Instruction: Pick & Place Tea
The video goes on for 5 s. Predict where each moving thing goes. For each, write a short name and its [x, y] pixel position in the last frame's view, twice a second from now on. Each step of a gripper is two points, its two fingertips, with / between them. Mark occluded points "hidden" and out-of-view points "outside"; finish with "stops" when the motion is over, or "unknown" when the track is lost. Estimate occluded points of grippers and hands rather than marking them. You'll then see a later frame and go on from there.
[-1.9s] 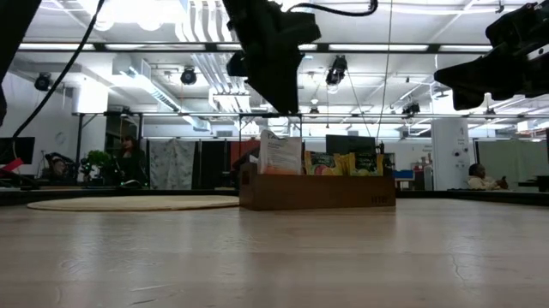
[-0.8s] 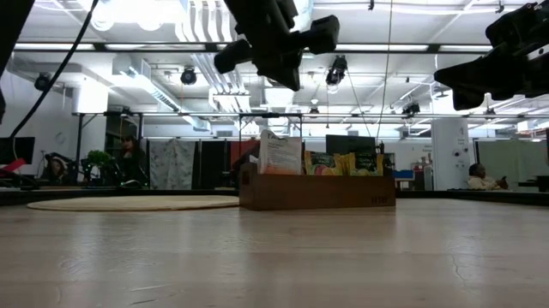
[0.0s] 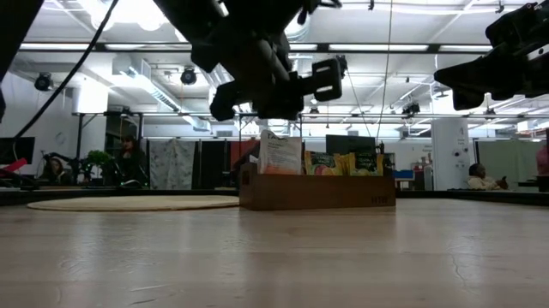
robot's left gripper: [293, 112]/[293, 112] [293, 139]/[293, 139] [295, 130]/[295, 130] [287, 93]/[287, 93] [284, 106]/[284, 106] [261, 93]/[261, 93] [199, 96]/[199, 96] [171, 101]/[171, 101] [163, 112]/[163, 112] [110, 105]/[110, 105] [116, 79]/[116, 79]

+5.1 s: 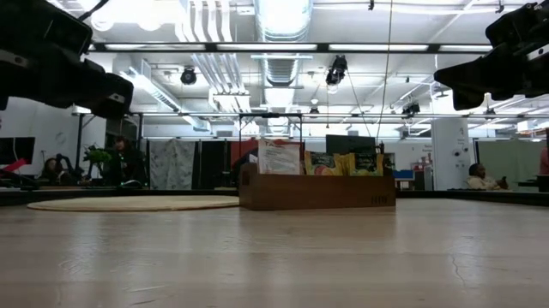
robot's left gripper: [119, 75]/[119, 75] [123, 68]/[123, 68] [110, 89]/[110, 89] [108, 73]/[108, 73] [106, 59]/[106, 59] [106, 57]/[106, 57] [124, 70]/[124, 70] [125, 66]/[125, 66] stops

